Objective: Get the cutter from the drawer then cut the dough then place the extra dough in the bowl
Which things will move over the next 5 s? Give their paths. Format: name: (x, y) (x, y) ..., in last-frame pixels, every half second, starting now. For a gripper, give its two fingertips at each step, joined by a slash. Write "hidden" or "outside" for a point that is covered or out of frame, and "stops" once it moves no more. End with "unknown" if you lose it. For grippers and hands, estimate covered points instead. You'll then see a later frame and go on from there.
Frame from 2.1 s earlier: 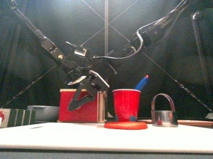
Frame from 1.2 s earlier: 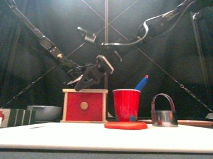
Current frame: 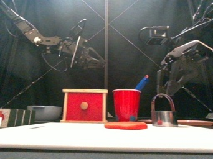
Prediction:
round metal cutter with handle: (164, 113) (161, 109) (135, 96) (126, 98) (123, 105) (124, 106) stops
left gripper: (105, 63)/(103, 66) (101, 65)/(99, 69) (99, 66)/(98, 71) (98, 68)/(96, 73) (97, 70)/(95, 75) (99, 68)/(97, 74) (101, 67)/(99, 73) (114, 66)/(109, 73) (123, 85)/(111, 94) (120, 94)/(110, 100) (117, 101)/(111, 103)
right gripper: (169, 96)/(159, 96) (158, 98)/(154, 97) (131, 86)/(129, 84) (122, 86)/(120, 85) (119, 91)/(117, 89) (120, 89)/(115, 88) (120, 88)/(114, 87) (127, 72)/(125, 69) (133, 85)/(130, 83) (128, 95)/(127, 93) (128, 98)/(126, 96)

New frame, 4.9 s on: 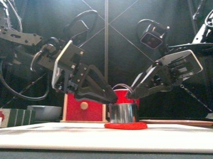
round metal cutter with handle: (124, 107) (122, 109) (125, 111) (124, 113) (126, 112) (128, 110) (128, 111) (127, 109) (126, 111) stops
flat red dough: (126, 125) (125, 125) (126, 126) (126, 127) (127, 126) (130, 125) (130, 125) (128, 124) stops
left gripper: (117, 100)/(111, 102) (116, 104)/(110, 106) (120, 105)/(113, 108) (121, 108)/(113, 110) (122, 107)/(114, 110) (124, 106)/(115, 109) (122, 106)/(113, 110) (124, 92)/(115, 97) (122, 89)/(116, 93) (116, 106)/(112, 109) (110, 121)/(108, 123)
right gripper: (128, 98)/(126, 96) (127, 100)/(125, 98) (132, 106)/(130, 104) (130, 109)/(128, 107) (131, 108)/(129, 106) (132, 107)/(130, 105) (133, 107)/(131, 105) (133, 105)/(129, 103) (131, 101)/(124, 101) (131, 97)/(124, 98) (131, 94)/(123, 95)

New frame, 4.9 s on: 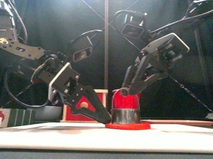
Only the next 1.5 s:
round metal cutter with handle: (126, 111) (126, 111) (127, 107) (128, 89)
right gripper: (131, 94)/(123, 95) (128, 96)/(121, 96) (126, 97)/(123, 95) (129, 82)/(125, 80)

